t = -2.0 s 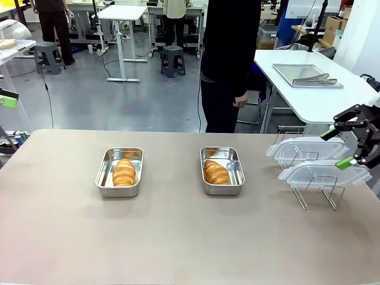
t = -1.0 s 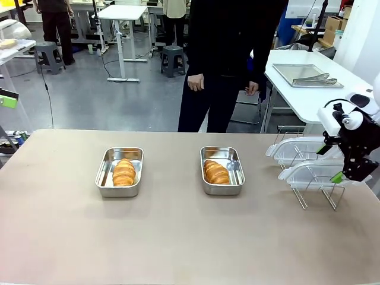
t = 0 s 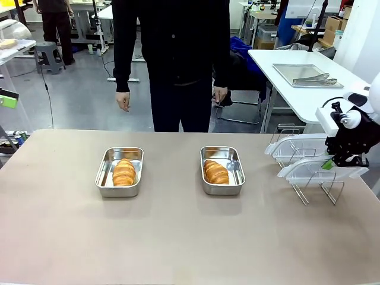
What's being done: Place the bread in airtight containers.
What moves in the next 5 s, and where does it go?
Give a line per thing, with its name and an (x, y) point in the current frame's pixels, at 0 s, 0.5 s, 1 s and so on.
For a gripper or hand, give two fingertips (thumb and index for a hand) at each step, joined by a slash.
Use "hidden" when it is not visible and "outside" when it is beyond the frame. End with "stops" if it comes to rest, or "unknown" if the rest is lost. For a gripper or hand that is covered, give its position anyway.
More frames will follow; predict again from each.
translucent plastic lid: (323, 170) (324, 161) (340, 122) (288, 109) (236, 96) (229, 95) (227, 94) (227, 94) (227, 93) (226, 91) (188, 97)
hand on the left: (129, 107)/(128, 112) (142, 110)/(143, 114) (137, 119)/(138, 123) (130, 125)/(129, 130) (123, 131)/(121, 136) (154, 109)/(154, 114) (188, 97)/(192, 106) (211, 95)/(216, 106) (210, 98)/(214, 105) (204, 97)/(205, 105) (173, 101)/(171, 114)
hand on the right: (214, 98)/(216, 103) (205, 118)/(210, 121) (211, 131)/(215, 134) (205, 129)/(207, 133) (199, 128)/(199, 132) (224, 97)/(221, 110) (239, 84)/(236, 98) (245, 84)/(242, 95) (246, 83)/(242, 95) (248, 78)/(239, 96) (206, 95)/(206, 109)
robot's right gripper: (322, 163)/(325, 169) (326, 152)/(328, 158) (352, 111)/(354, 118) (312, 85)/(316, 93) (246, 89)/(250, 95) (236, 87)/(239, 93) (237, 87)/(240, 93) (237, 87)/(240, 93) (237, 86)/(241, 94) (246, 81)/(255, 98) (285, 59)/(295, 85)

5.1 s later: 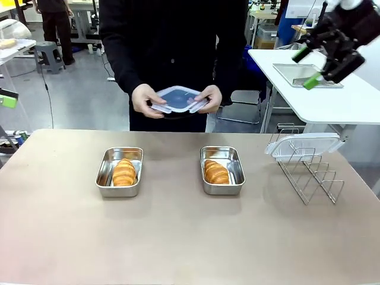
translucent plastic lid: (178, 99) (131, 140) (121, 166) stops
hand on the left: (166, 102)/(163, 116) (116, 131)/(101, 138) (106, 157)/(92, 167) (106, 159)/(91, 169) (106, 159)/(91, 170) (106, 159)/(91, 171) (106, 160)/(90, 172) (120, 167)/(116, 188) (123, 169)/(119, 193) (127, 159)/(121, 180) (122, 117)/(121, 122)
hand on the right: (195, 99)/(198, 112) (153, 135)/(160, 146) (142, 159)/(151, 169) (141, 160)/(151, 169) (141, 161)/(150, 170) (141, 161)/(149, 170) (141, 162)/(147, 170) (120, 145)/(126, 153) (121, 139)/(126, 148) (133, 133)/(138, 141) (179, 116)/(185, 118)
robot's right gripper: (297, 65)/(307, 88) (346, 103)/(354, 118) (360, 103)/(366, 120) (357, 108)/(364, 124) (357, 107)/(364, 124) (348, 106)/(352, 127) (320, 112)/(330, 141) (312, 123)/(323, 150) (301, 128)/(309, 151) (303, 130)/(309, 147) (306, 135)/(308, 141)

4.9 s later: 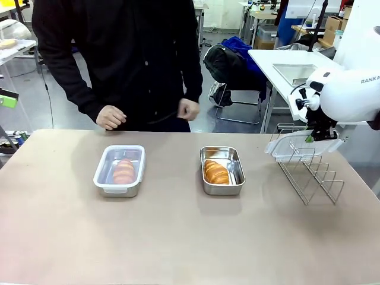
translucent plastic lid: (305, 145) (305, 140) (309, 130) (290, 115) (271, 100) (265, 98) (265, 98) (265, 97) (265, 96) (263, 95) (236, 125)
hand on the left: (126, 116)/(125, 121) (114, 122)/(110, 125) (129, 126)/(126, 131) (159, 102)/(162, 107) (190, 77)/(198, 83) (232, 85)/(233, 111) (244, 101)/(247, 113) (245, 103)/(249, 110) (245, 102)/(249, 109) (240, 101)/(246, 110) (222, 122)/(217, 142)
hand on the right: (179, 116)/(185, 118) outside (206, 103)/(206, 109) (243, 83)/(235, 95) (281, 62)/(265, 81) (286, 76)/(282, 95) (283, 83)/(285, 99) (282, 83)/(285, 98) (282, 82)/(284, 98) (278, 81)/(284, 92) (249, 116)/(262, 126)
robot's right gripper: (306, 134)/(308, 142) (307, 134)/(309, 139) (329, 112)/(331, 118) (350, 62)/(351, 70) (289, 84)/(292, 91) (280, 90)/(283, 97) (280, 90)/(283, 98) (280, 90)/(283, 98) (280, 89)/(283, 97) (283, 83)/(290, 101) (330, 75)/(332, 103)

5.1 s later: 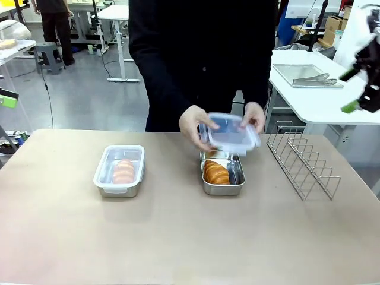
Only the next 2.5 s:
translucent plastic lid: (229, 133) (221, 164) stops
hand on the left: (218, 127)/(210, 150) (203, 159)/(193, 175) (205, 160)/(197, 171) (209, 164)/(207, 176) (231, 170)/(231, 191) (237, 174)/(230, 197)
hand on the right: (242, 125)/(256, 134) (236, 157)/(249, 164) (237, 157)/(246, 165) (234, 154)/(240, 163) (216, 137)/(224, 149) (216, 134)/(224, 147)
robot's right gripper: (340, 81)/(342, 109) outside outside stops

